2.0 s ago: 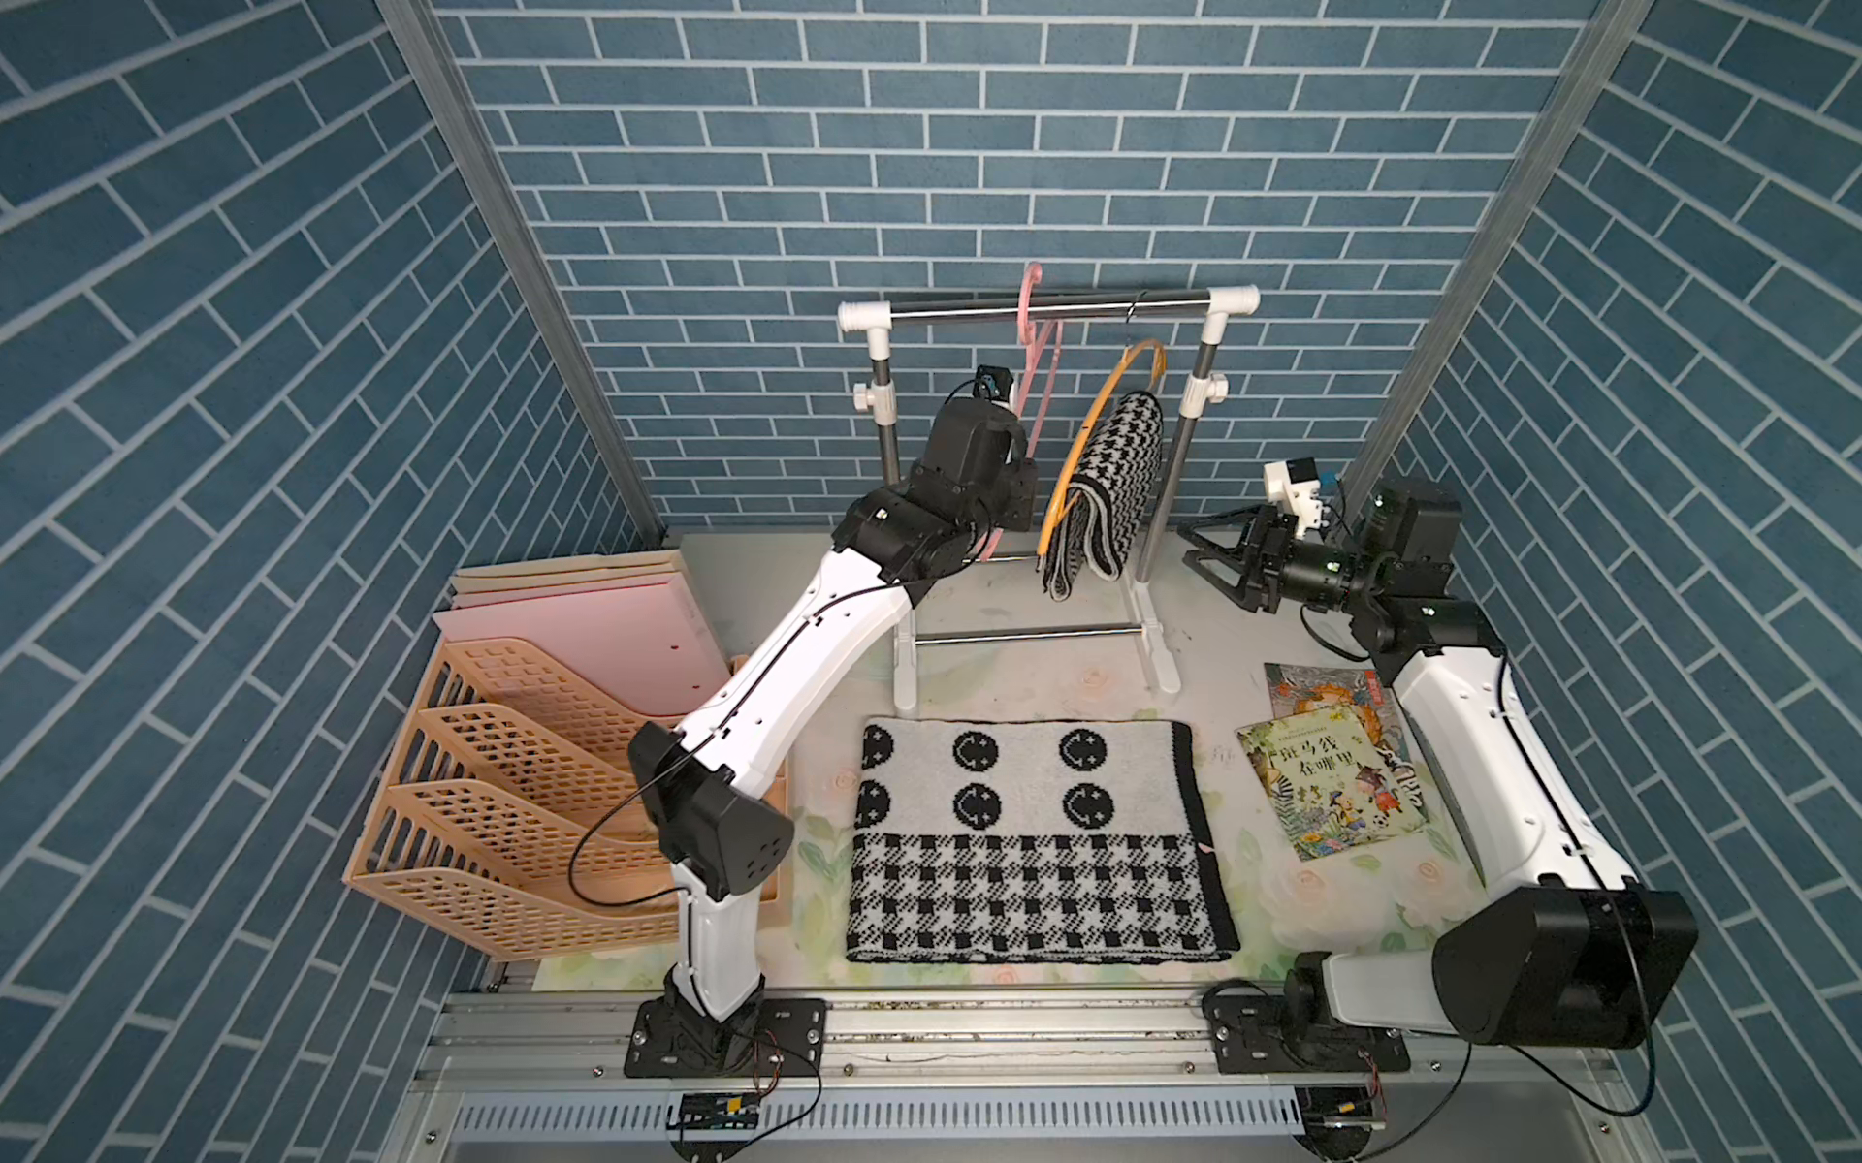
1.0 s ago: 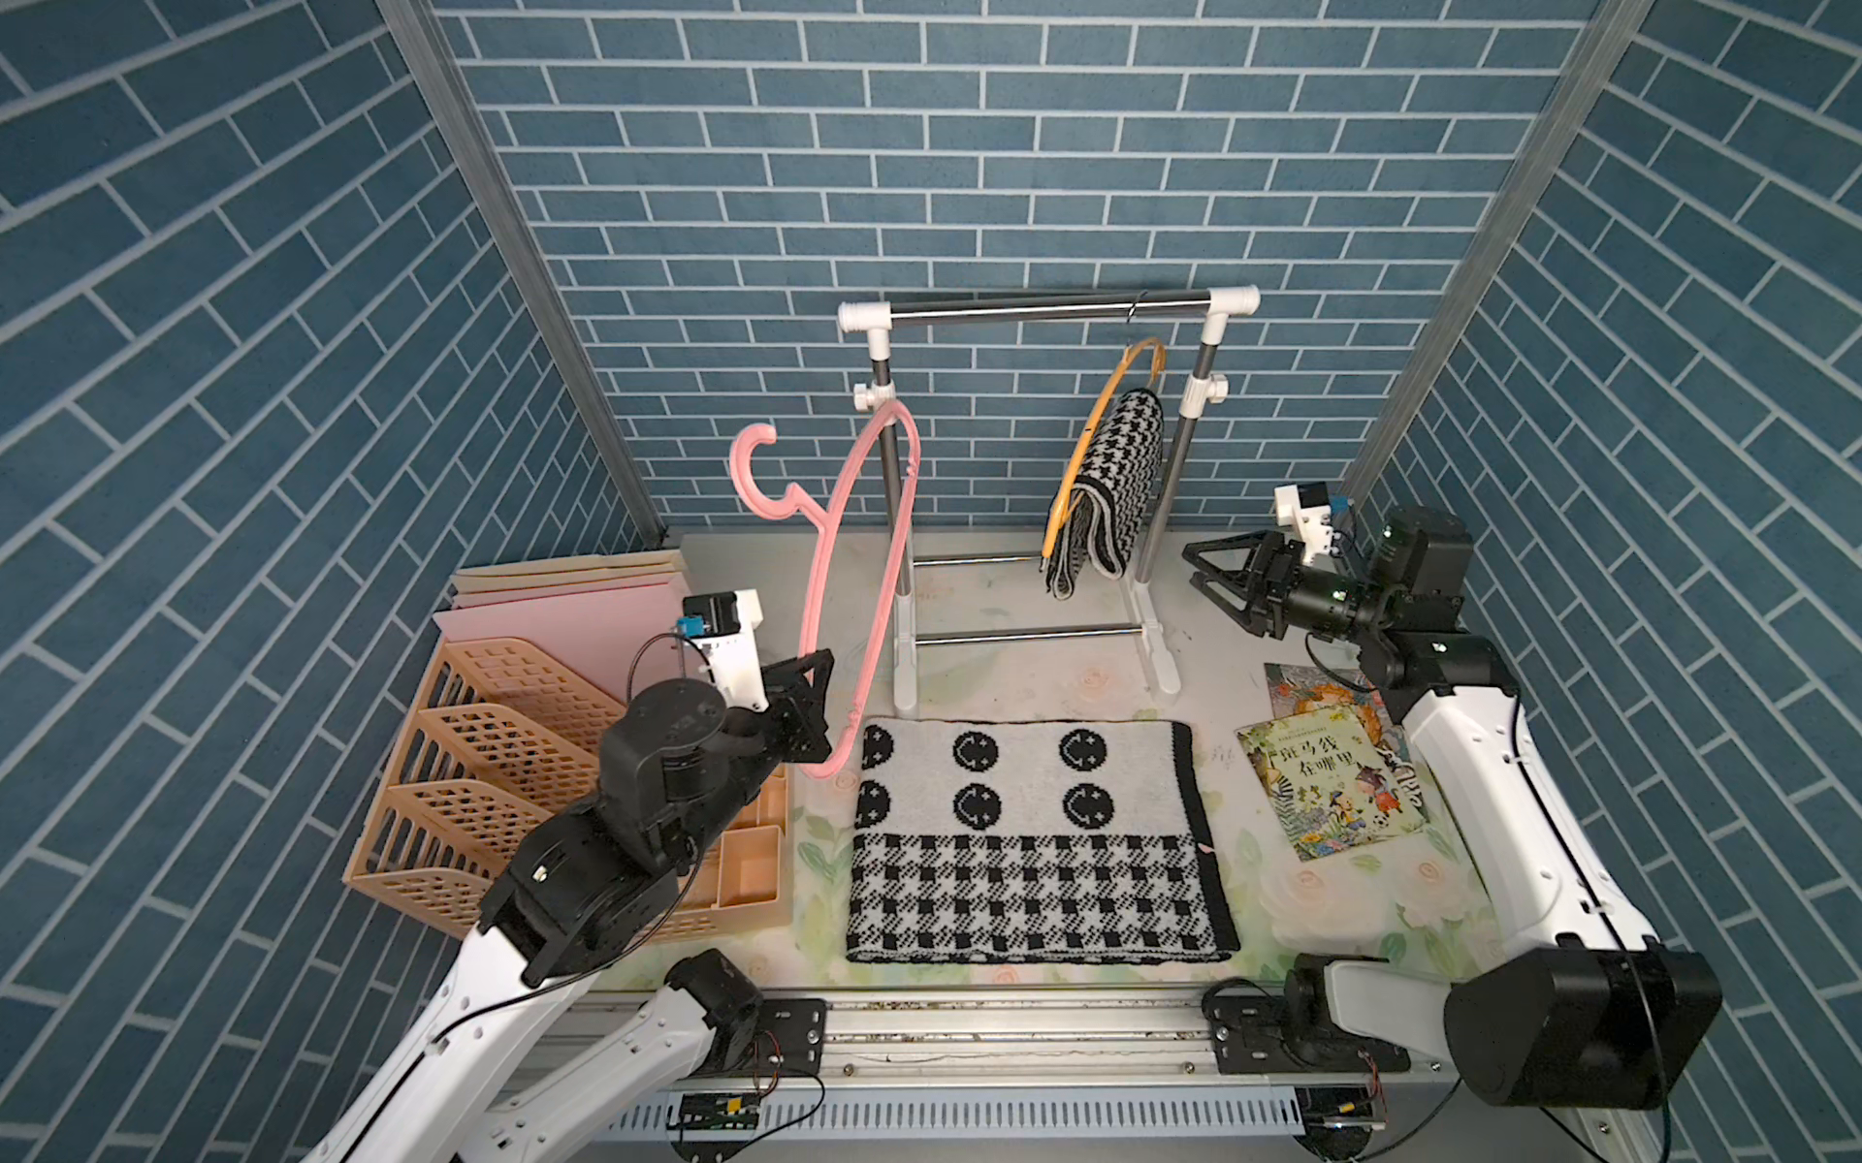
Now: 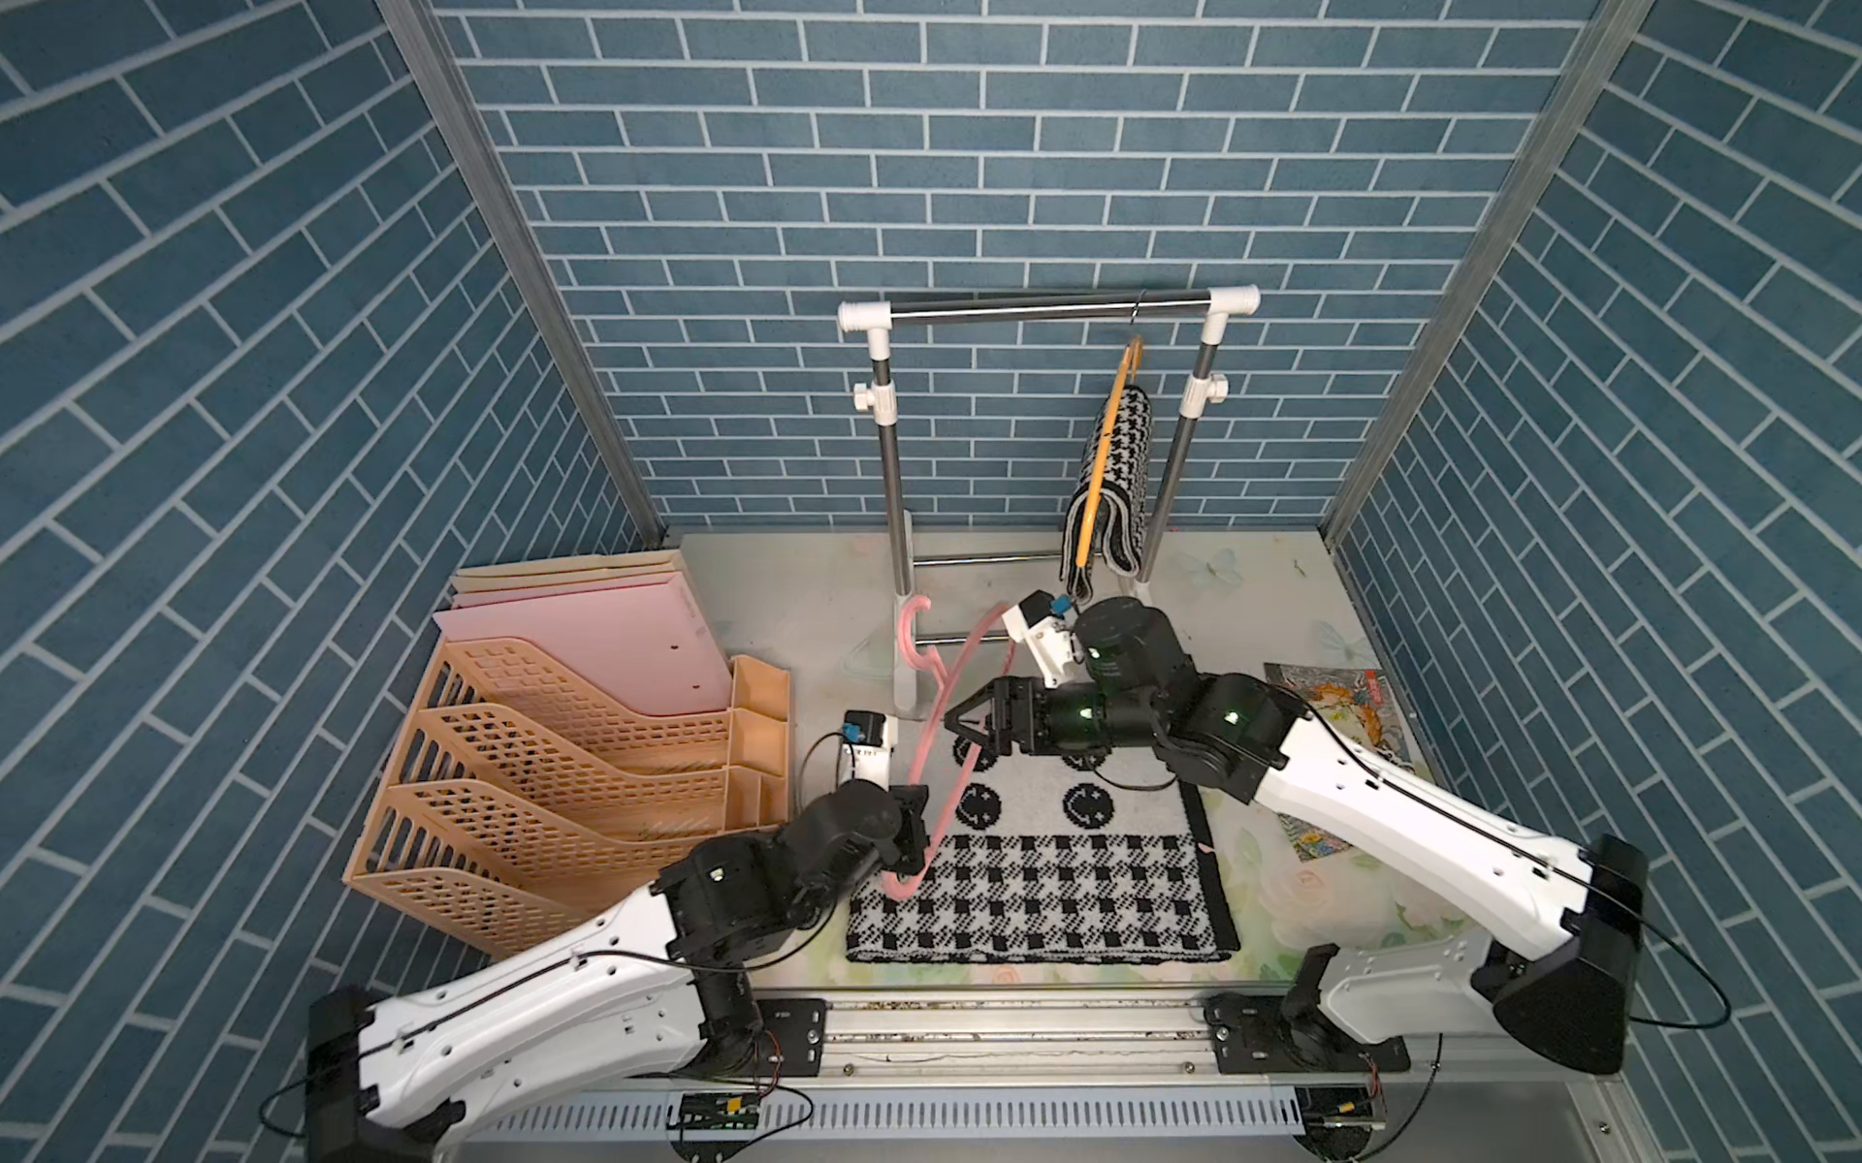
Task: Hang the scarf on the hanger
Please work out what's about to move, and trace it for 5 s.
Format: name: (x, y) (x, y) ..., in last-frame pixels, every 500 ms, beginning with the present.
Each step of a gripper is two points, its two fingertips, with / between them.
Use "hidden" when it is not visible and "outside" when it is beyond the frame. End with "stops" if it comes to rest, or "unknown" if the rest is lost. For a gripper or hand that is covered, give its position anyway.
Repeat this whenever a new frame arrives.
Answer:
pink plastic hanger: (946, 733) (992, 727) (1007, 750) (990, 748) (990, 774) (1013, 814) (1036, 829) (1053, 851) stops
left gripper: (913, 800)/(922, 811) (972, 802)/(986, 805) (978, 817)/(992, 820) (952, 817)/(1021, 833) (922, 803)/(1008, 811) (893, 786)/(944, 784) (882, 797)/(913, 814) (880, 814)/(905, 829) (899, 817)/(918, 829) (944, 796)/(958, 809) (989, 775)/(997, 789)
right gripper: (946, 715)/(957, 733) (954, 663)/(966, 677) (1012, 657)/(1021, 672) (1029, 670)/(1036, 683) (1057, 704)/(1063, 716) (1094, 749)/(1100, 761) (1119, 769)/(1124, 780) (1138, 788)/(1142, 800) stops

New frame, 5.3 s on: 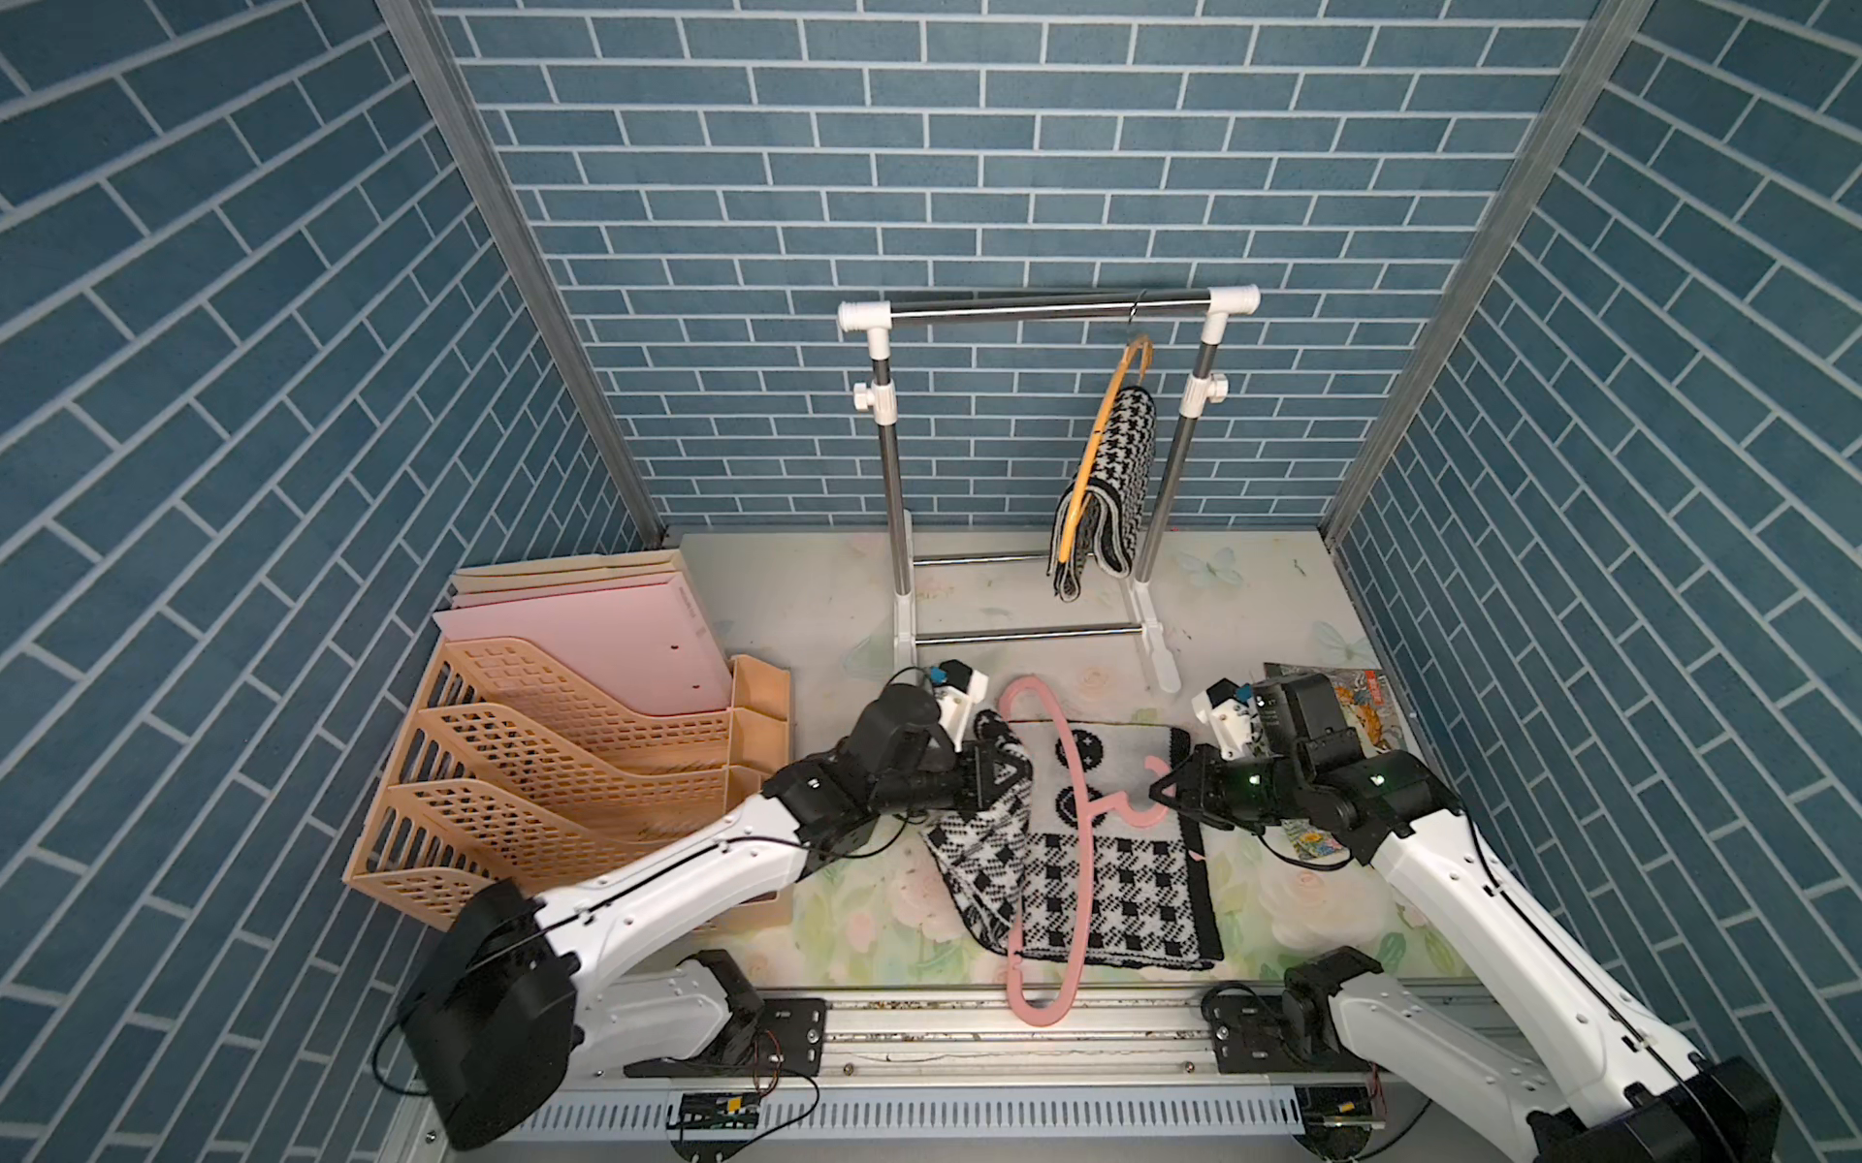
left gripper: (1015, 762)/(1021, 776) (1071, 801)/(1075, 815) (1067, 772)/(1070, 786) (1063, 759)/(1066, 774) (1087, 776)/(1090, 791) (1066, 757)/(1069, 774) (1096, 746)/(1099, 761) (1097, 747)/(1100, 762) (1087, 751)/(1089, 766) (1082, 763)/(1085, 778) (1085, 771)/(1088, 787)

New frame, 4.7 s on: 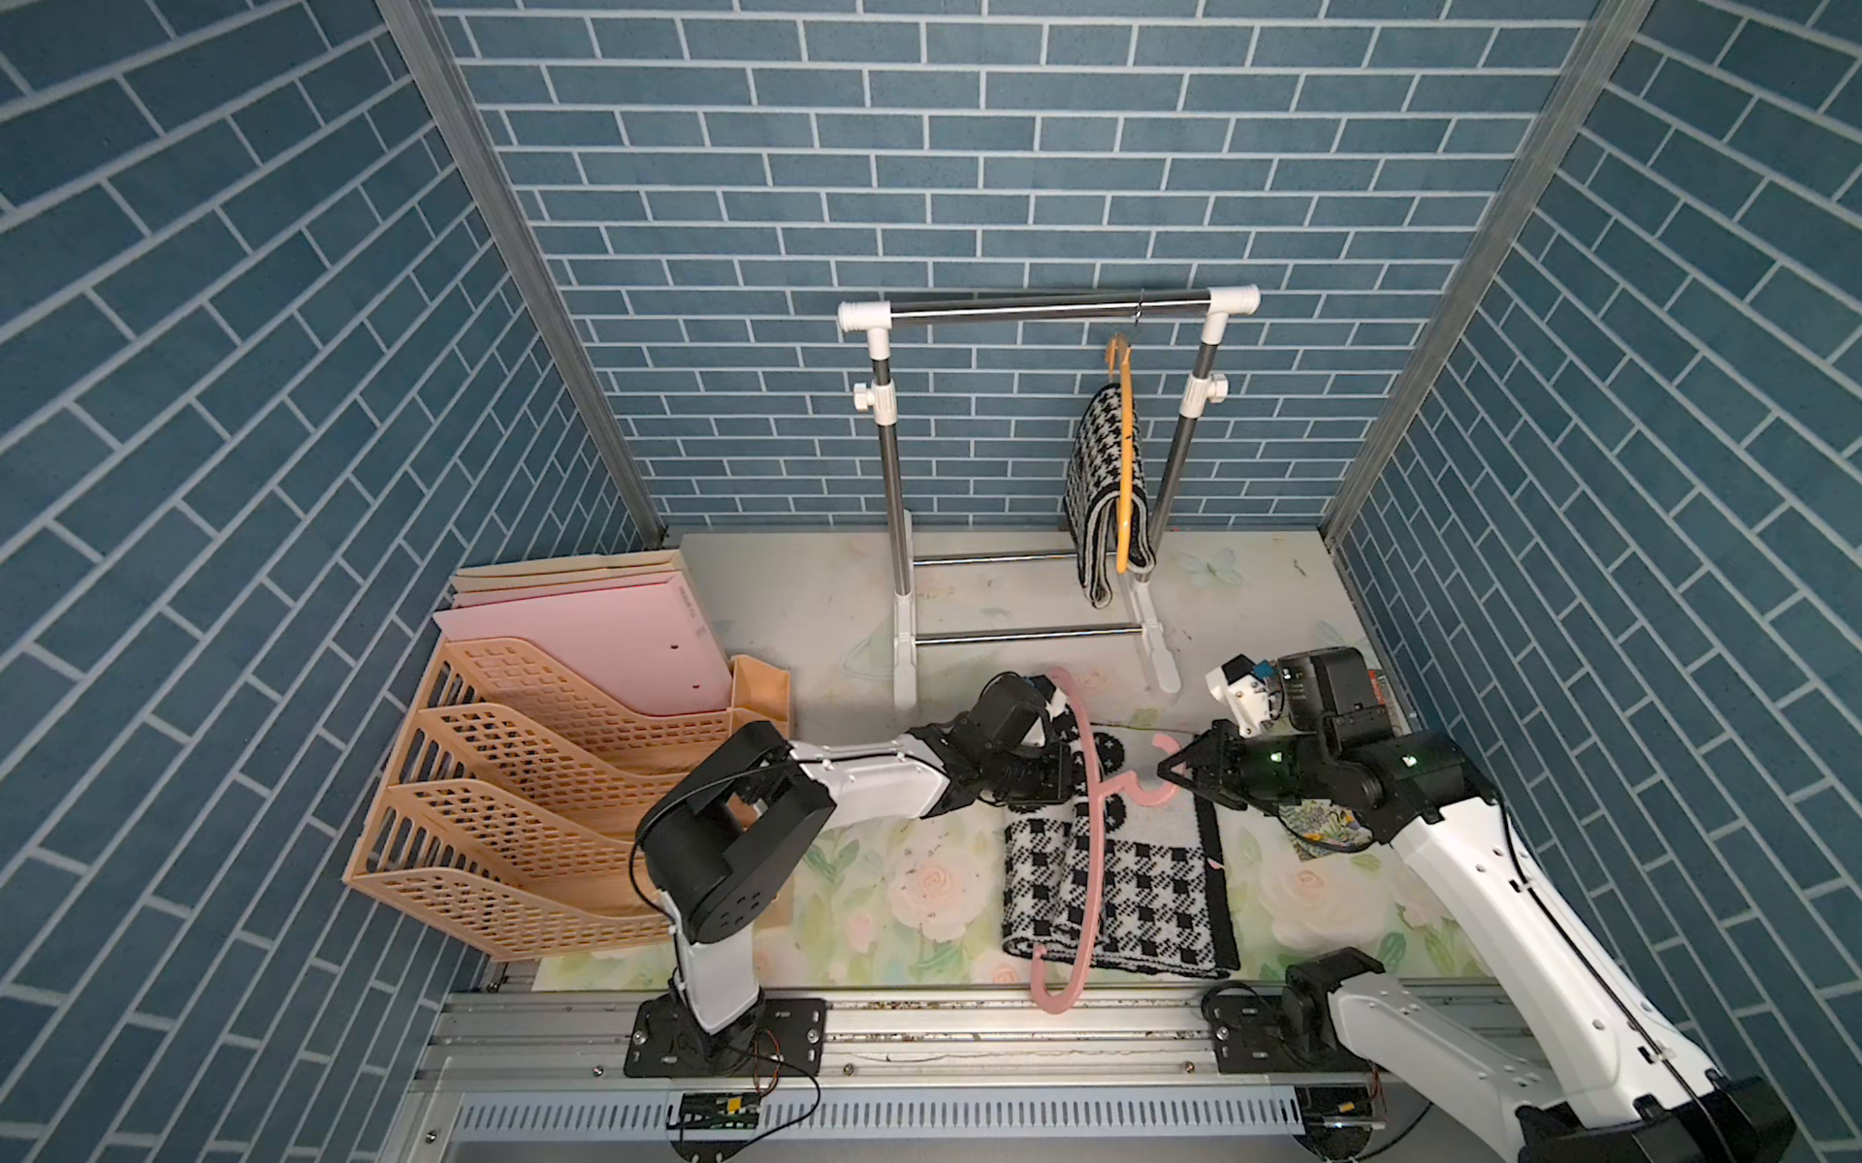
pink plastic hanger: (1076, 829) (1074, 823) (1070, 822) (1066, 820) (1053, 815) (1029, 809) (1008, 808) (997, 808) stops
left gripper: (1085, 768)/(1088, 782) (1085, 773)/(1088, 791) (1100, 756)/(1117, 779) (1114, 739)/(1146, 767) (1083, 740)/(1107, 757) (1035, 736)/(1049, 743) (999, 744)/(1012, 751) (976, 753)/(987, 762) (965, 751)/(977, 760) stops
right gripper: (1158, 765)/(1164, 776) (1155, 756)/(1161, 768) (1157, 749)/(1164, 762) (1160, 741)/(1168, 755) (1143, 728)/(1154, 753) (1126, 721)/(1142, 750) (1125, 723)/(1140, 749) (1126, 724)/(1142, 750) (1122, 759)/(1136, 783) (1113, 787)/(1121, 809) (1111, 786)/(1117, 803)

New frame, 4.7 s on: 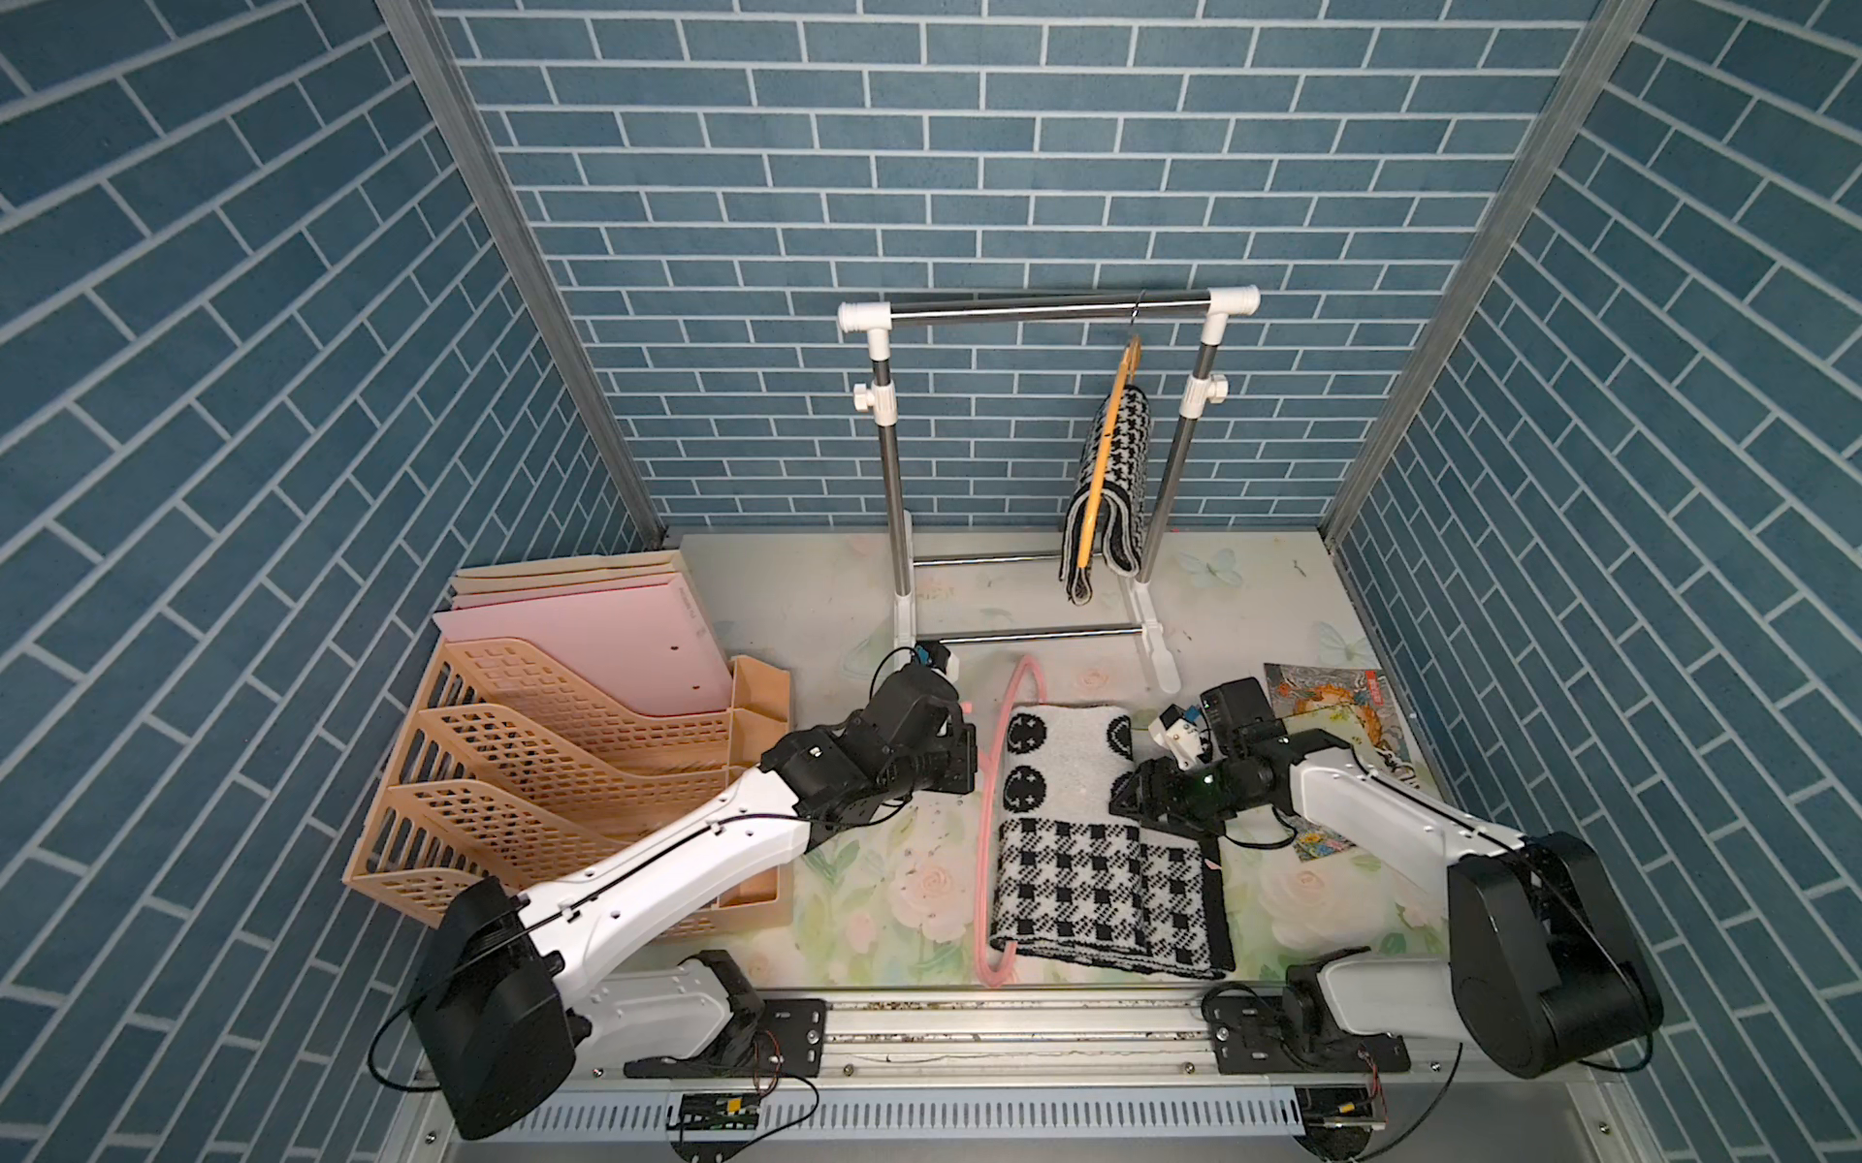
pink plastic hanger: (992, 808) (989, 808) (986, 808) (986, 806) (1003, 801) (1003, 792) (998, 782) (997, 757) (1003, 707) (1007, 640) (1005, 604)
black and white scarf with smiley and houndstooth pattern: (1108, 840) (1108, 839) (1109, 837) (1113, 835) (1121, 830) (1109, 826) (1093, 822) (1072, 801) (1048, 753) (1021, 689) (1029, 664)
left gripper: (963, 750)/(975, 759) (958, 750)/(970, 759) (953, 750)/(965, 759) (947, 750)/(959, 759) (957, 743)/(969, 754) (963, 736)/(974, 747) (967, 728)/(976, 740) (969, 700)/(978, 712) (971, 641)/(980, 654) (975, 570)/(983, 584) (980, 528)/(992, 540)
right gripper: (1108, 791)/(1114, 811) (1113, 783)/(1119, 798) (1123, 776)/(1129, 788) (1155, 774)/(1160, 785) (1184, 769)/(1190, 783) (1192, 751)/(1199, 768) (1194, 731)/(1202, 749) (1177, 708)/(1186, 727) (1129, 684)/(1139, 700) (1059, 645)/(1071, 660) (985, 644)/(994, 659)

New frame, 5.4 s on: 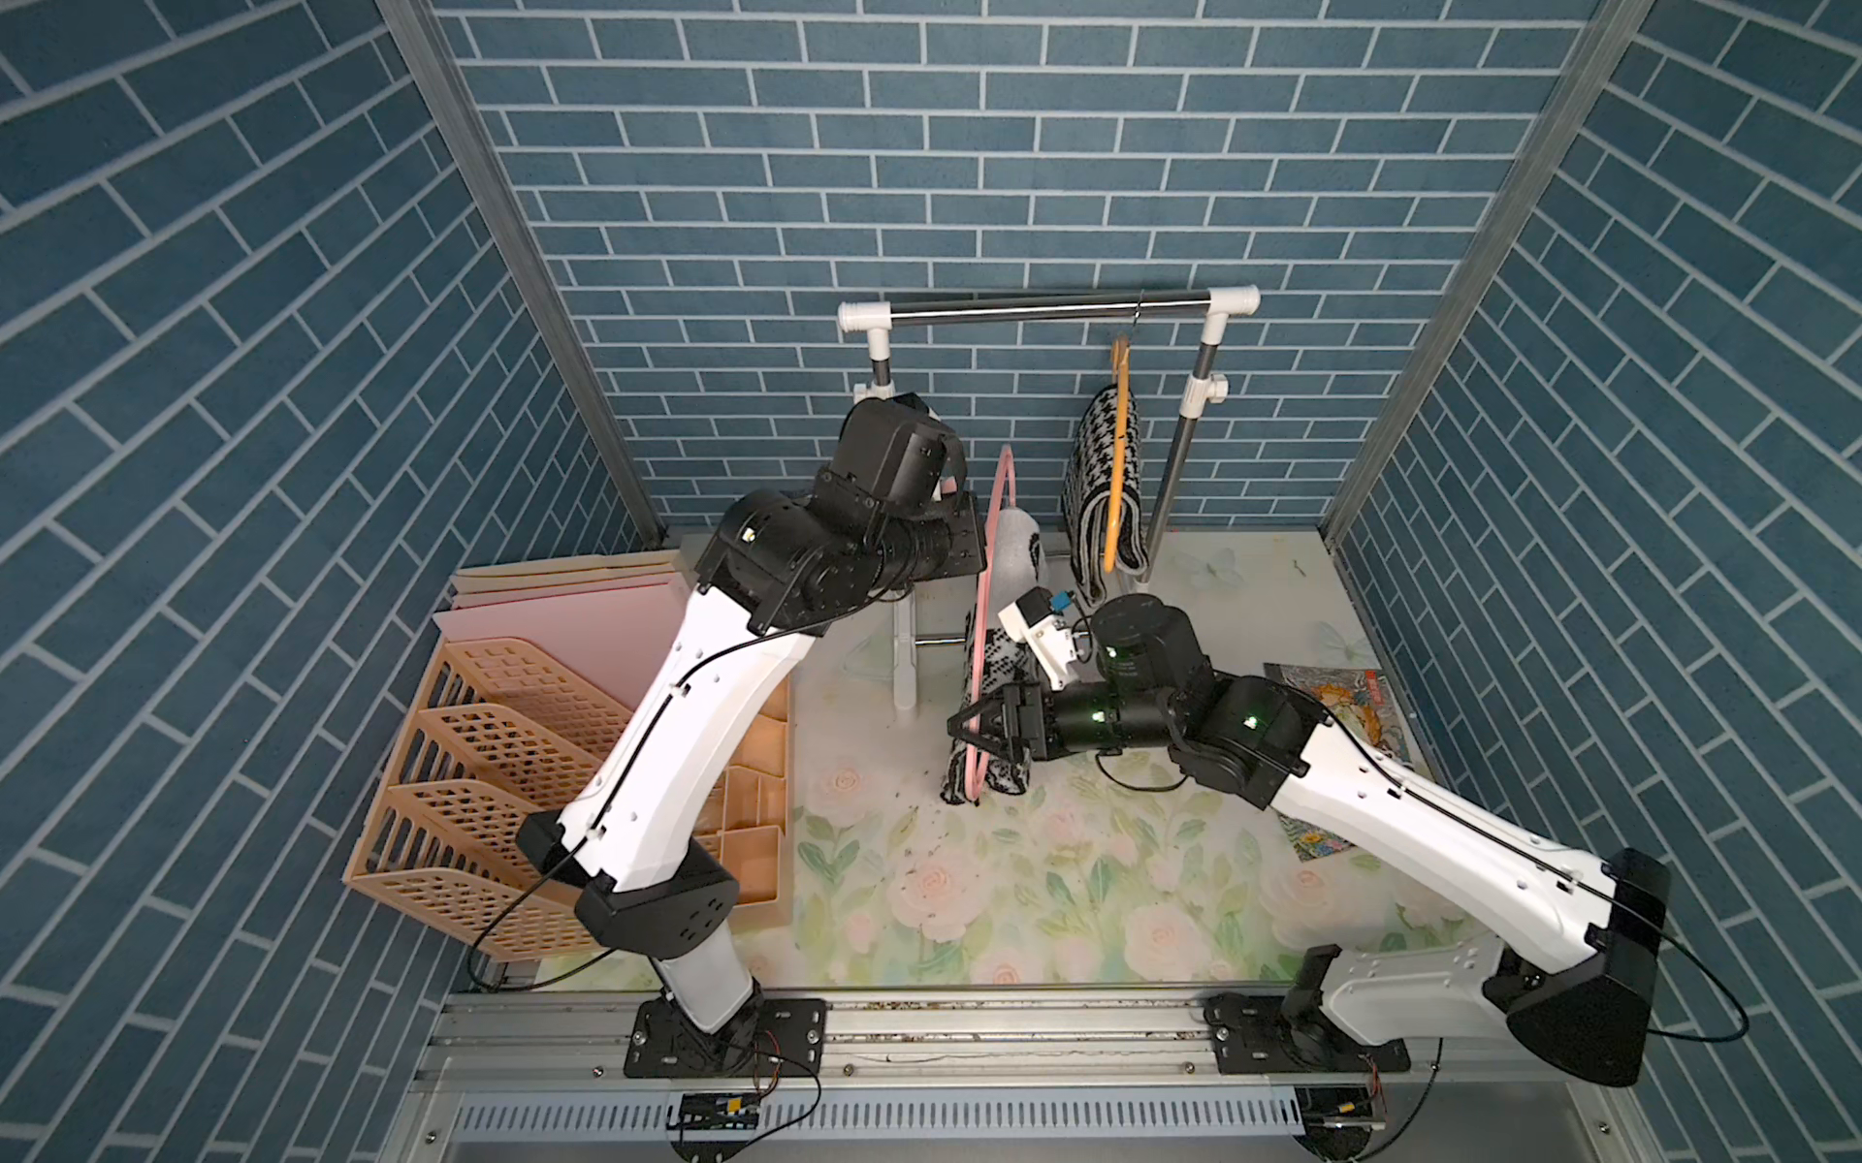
pink plastic hanger: (986, 602) (978, 599) (969, 602) (954, 602) (968, 520) (968, 444) (977, 425) (991, 425) (999, 432) stops
black and white scarf with smiley and houndstooth pattern: (1001, 657) (1004, 660) (987, 661) (968, 665) (981, 603) (969, 542) (978, 533) (990, 523) (996, 515) stops
left gripper: (969, 523)/(981, 535) (960, 526)/(972, 538) (946, 506)/(966, 520) (910, 462)/(951, 475) (797, 513)/(872, 502) (783, 586)/(863, 562) (826, 613)/(899, 594) (834, 619)/(907, 602) (791, 651)/(876, 635) (692, 721)/(791, 689) (680, 731)/(772, 702)
right gripper: (946, 718)/(957, 736) (937, 718)/(949, 733) (933, 710)/(941, 724) (929, 703)/(936, 718) (939, 607)/(944, 619) (937, 512)/(943, 524) (948, 477)/(954, 489) (962, 466)/(969, 480) (1021, 544)/(1046, 545) (1140, 675)/(1213, 663) (1227, 727)/(1307, 734)

